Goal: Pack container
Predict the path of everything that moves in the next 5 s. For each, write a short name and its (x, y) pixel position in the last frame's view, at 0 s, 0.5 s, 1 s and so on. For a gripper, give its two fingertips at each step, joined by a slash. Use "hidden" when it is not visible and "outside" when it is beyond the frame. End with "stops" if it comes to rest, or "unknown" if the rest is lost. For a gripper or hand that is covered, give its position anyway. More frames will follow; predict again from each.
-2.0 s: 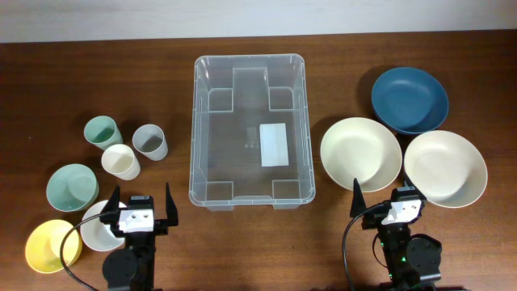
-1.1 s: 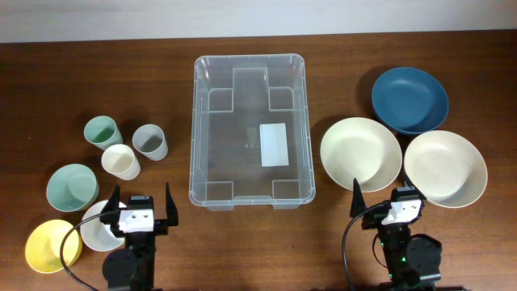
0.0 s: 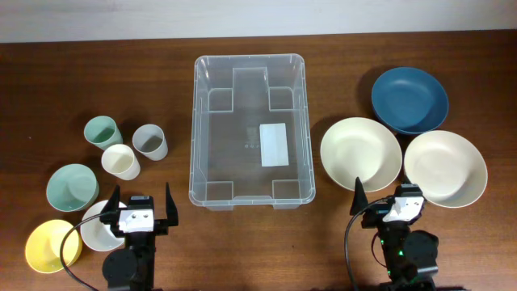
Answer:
dark blue bowl: (410, 100) (410, 100) (410, 100) (410, 100) (410, 100) (410, 100) (410, 100) (410, 100) (404, 98) (401, 95) (397, 93)
robot's left gripper: (120, 185)/(166, 184) (120, 185)/(166, 184) (119, 185)/(166, 184) (117, 181)/(164, 180) (110, 161)/(158, 160) (123, 144)/(167, 146) (126, 146)/(170, 146) (126, 142)/(169, 141) stops
robot's right gripper: (359, 179)/(400, 178) (357, 181)/(396, 181) (358, 168)/(398, 171) (367, 138)/(410, 144) (418, 117)/(456, 139) (437, 86)/(476, 104) (447, 90)/(481, 108) (428, 102)/(454, 116) (428, 107)/(435, 110) (432, 107)/(432, 107) (450, 72)/(450, 72)

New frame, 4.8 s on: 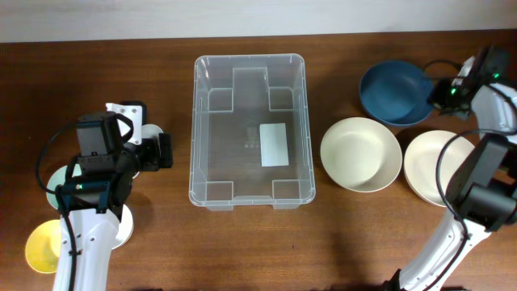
dark blue bowl: (397, 93) (396, 93) (396, 92) (393, 81) (389, 68) (373, 64) (320, 88) (268, 112) (250, 120) stops
robot's left gripper: (126, 139)/(169, 139) (125, 138)/(169, 138) (125, 136)/(168, 136) (125, 136)/(168, 136) (124, 134)/(168, 134) (124, 134)/(168, 134) (121, 134)/(165, 133) (116, 135)/(160, 133) (114, 129)/(159, 127) (112, 123)/(157, 121) (112, 121)/(157, 119)
robot's right gripper: (436, 97)/(436, 97) (456, 62)/(466, 67) (428, 94)/(441, 101) (421, 106)/(421, 106) (419, 101)/(419, 101) (388, 55)/(388, 55) (289, 69)/(289, 69) (282, 88)/(286, 86) (302, 65)/(317, 62) (499, 86)/(514, 101) (482, 153)/(503, 176)

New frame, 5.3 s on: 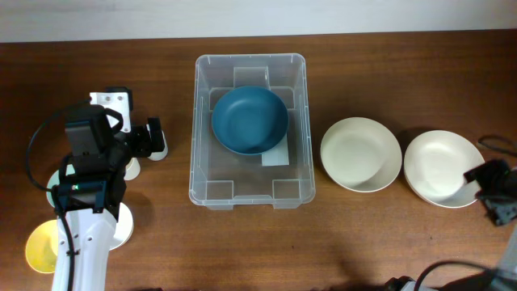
large cream bowl: (445, 168) (445, 168) (445, 167) (444, 154) (427, 113) (318, 97) (256, 106) (251, 117) stops
robot's left gripper: (112, 121)/(157, 119) (112, 121)/(157, 119) (111, 120)/(157, 118) (111, 120)/(156, 118) (111, 119)/(156, 117) (110, 117)/(156, 115) (110, 117)/(156, 115) (112, 116)/(157, 114) (116, 116)/(159, 114) (109, 110)/(154, 107) (109, 118)/(154, 115)
robot's right gripper: (468, 184)/(486, 212) (459, 187)/(472, 212) (451, 200)/(456, 211) (453, 198)/(453, 198) (463, 127)/(463, 127) (344, 81)/(344, 81) (293, 99)/(293, 99) (293, 93)/(299, 92) (380, 70)/(386, 71) (439, 112)/(446, 115) (414, 133)/(435, 144)

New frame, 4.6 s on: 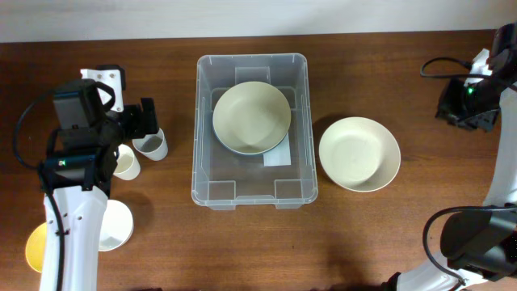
large cream bowl: (359, 154) (359, 154) (359, 154) (358, 154) (355, 153) (359, 143) (365, 127) (354, 107) (287, 83) (261, 107) (252, 114)
robot's left gripper: (106, 106)/(152, 103) (108, 120)/(154, 116) (106, 120)/(152, 116) (106, 121)/(152, 117) (107, 121)/(152, 117) (107, 122)/(153, 118) (107, 122)/(153, 118) (107, 122)/(153, 118) (102, 124)/(149, 119) (68, 143)/(119, 132) (68, 144)/(119, 133)
robot's right gripper: (437, 116)/(445, 120) (409, 139)/(430, 150) (385, 165)/(406, 176) (384, 170)/(390, 174) (386, 170)/(386, 171) (385, 172)/(385, 172) (383, 164)/(383, 164) (402, 111)/(402, 111) (320, 83)/(320, 83) (290, 101)/(290, 101) (299, 84)/(322, 80)

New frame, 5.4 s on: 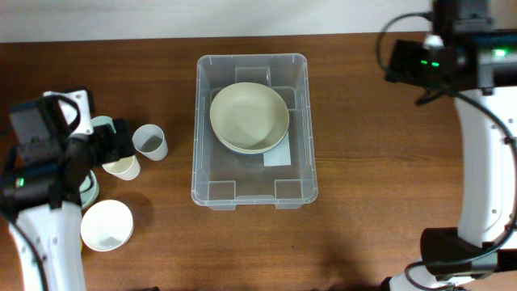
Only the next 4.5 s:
grey cup: (150, 142) (150, 142) (150, 142) (151, 143) (150, 136) (149, 118) hidden hidden (283, 176) (279, 180)
robot's left gripper: (83, 139)/(130, 129) (102, 109)/(142, 102) (146, 122)/(180, 119) (155, 140)/(184, 138) (168, 138)/(168, 138) (165, 121)/(165, 121) (210, 99)/(210, 99) (284, 150)/(284, 150) (292, 180)/(292, 180) (284, 179)/(298, 190)
robot's right gripper: (396, 69)/(443, 79) (414, 79)/(459, 93) (414, 80)/(459, 94) (414, 80)/(459, 94) (413, 81)/(459, 95) (414, 81)/(459, 95) (466, 92)/(509, 116) (475, 95)/outside stops

